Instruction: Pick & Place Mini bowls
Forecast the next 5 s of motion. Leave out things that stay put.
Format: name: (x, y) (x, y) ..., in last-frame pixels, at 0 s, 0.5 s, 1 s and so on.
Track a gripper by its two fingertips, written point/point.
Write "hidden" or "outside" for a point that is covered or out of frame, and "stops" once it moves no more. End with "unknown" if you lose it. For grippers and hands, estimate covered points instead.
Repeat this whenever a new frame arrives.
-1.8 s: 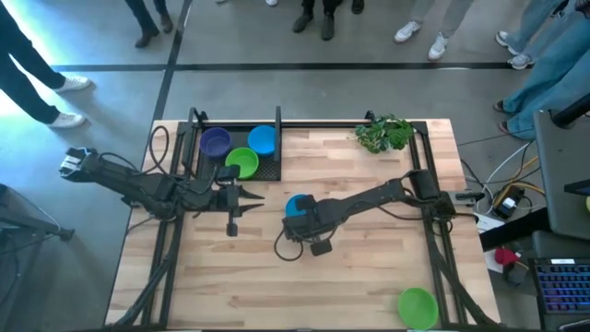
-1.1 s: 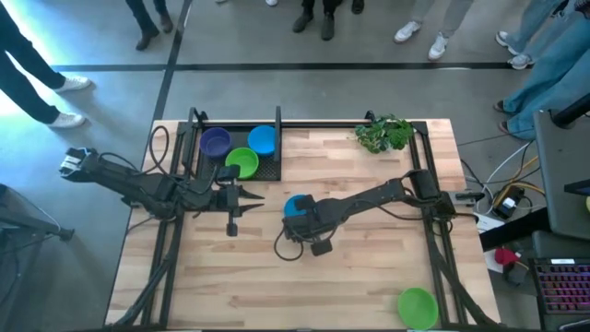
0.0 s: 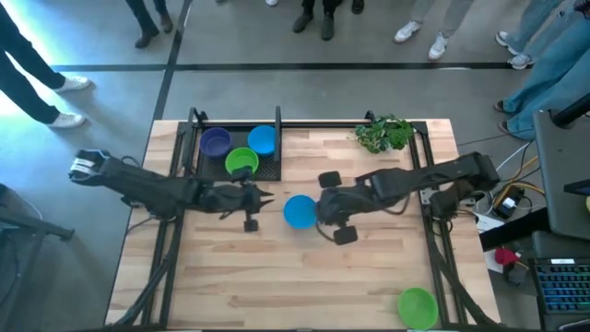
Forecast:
blue mini bowl: (301, 211) (301, 211) (301, 211) (300, 212) (297, 213) (285, 205) (263, 175) (258, 154) (258, 139) (263, 137) (264, 139)
robot's left gripper: (273, 195)/(273, 199) (281, 194)/(282, 198) (289, 195)/(291, 198) (291, 199)/(292, 202) (291, 201)/(291, 201) (282, 192)/(282, 192) (254, 161)/(254, 161) (239, 133)/(239, 133) (252, 123)/(252, 123) (259, 122)/(259, 122) (262, 124)/(262, 124)

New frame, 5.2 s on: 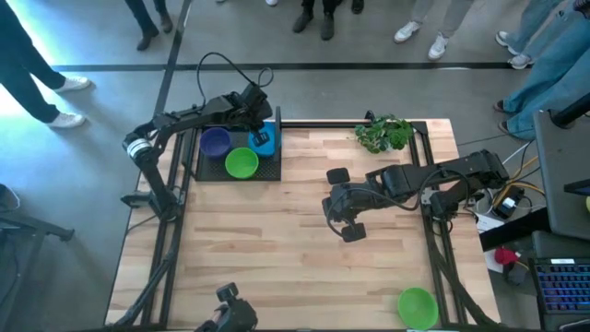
green mini bowl: (418, 309) (418, 309) (418, 309) (418, 309) (418, 309) (418, 309) (418, 309) (417, 310) (413, 313) (399, 308) (366, 265)
robot's left gripper: (262, 124)/(262, 124) (260, 122)/(262, 125) (254, 116)/(256, 119) (247, 129)/(249, 133) (256, 176)/(256, 180) (266, 193)/(266, 198) (274, 193)/(274, 198) stops
robot's right gripper: (327, 212)/(326, 208) (327, 212)/(326, 208) (329, 212)/(328, 208) (355, 226)/(355, 222) (380, 260)/(380, 255) (406, 285)/(405, 281) (408, 292)/(407, 289) (409, 294)/(408, 290) (406, 295)/(406, 293) (395, 293)/(395, 293) (360, 254)/(360, 254)

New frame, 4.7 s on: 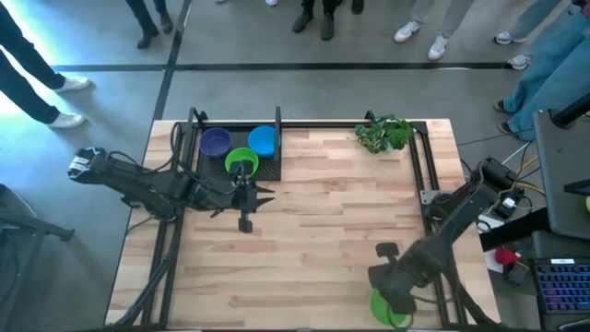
green mini bowl: (391, 304) (349, 239) (325, 197) (318, 176) (320, 166) (320, 164) (320, 164) (321, 163) (321, 164) (320, 164) (316, 164)
robot's left gripper: (274, 192)/(274, 197) (274, 196)/(274, 201) (278, 197)/(277, 202) (292, 178)/(293, 183) (306, 176)/(308, 180) (304, 166)/(306, 171) (303, 161)/(306, 165) (308, 161)/(310, 166) (308, 157)/(310, 160) (308, 156)/(308, 157) (307, 155)/(307, 155)
robot's right gripper: (384, 286)/(384, 286) (344, 227)/(344, 227) (333, 179)/(333, 179) (328, 161)/(328, 161) (336, 154)/(336, 154) (335, 154)/(335, 154) (334, 154)/(334, 154) (334, 154)/(334, 154) (333, 154)/(333, 154) (332, 155)/(333, 155) (327, 166)/(333, 159)

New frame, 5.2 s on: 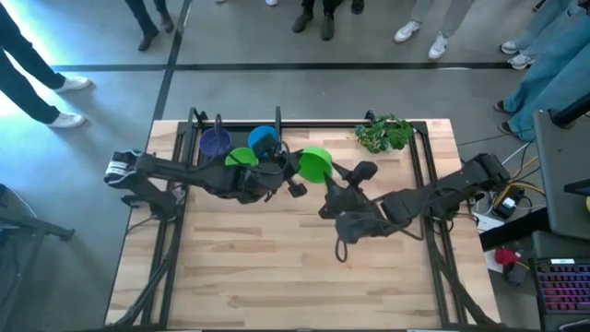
green mini bowl: (314, 164) (276, 147) (248, 157) (240, 161) stops
robot's left gripper: (303, 151)/(303, 151) (266, 131)/(266, 131) (244, 136)/(244, 136) (238, 146)/(238, 146) (237, 144)/(237, 144) (238, 148)/(238, 148) (238, 149)/(238, 149) (238, 147)/(239, 150) (238, 141)/(240, 145) (240, 135)/(240, 136) (238, 145)/(238, 145)
robot's right gripper: (326, 172)/(333, 163) (318, 192)/(324, 180) (317, 212)/(320, 199) (320, 229)/(321, 216) (320, 229)/(321, 215) (320, 229)/(321, 215) (320, 229)/(321, 215) (320, 228)/(321, 215) (320, 228)/(321, 215) (324, 216)/(325, 209) (343, 209)/(343, 209)

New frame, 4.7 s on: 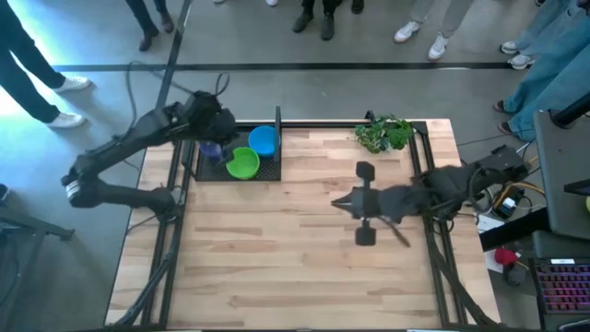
robot's left gripper: (239, 137)/(239, 137) (236, 155)/(236, 155) (224, 164)/(224, 164) (205, 171)/(205, 171) (192, 172)/(192, 172) (183, 172)/(183, 172) (183, 170)/(183, 170) (201, 173)/(201, 173) (222, 181)/(222, 181) (231, 187)/(231, 187) (234, 192)/(234, 192)
robot's right gripper: (332, 204)/(332, 204) (355, 206)/(355, 206) (384, 202)/(384, 202) (407, 193)/(407, 193) (425, 186)/(425, 186) (428, 184)/(428, 184) (428, 184)/(428, 184) (414, 192)/(414, 192) (390, 207)/(390, 207) (380, 214)/(380, 214) (379, 215)/(379, 215)

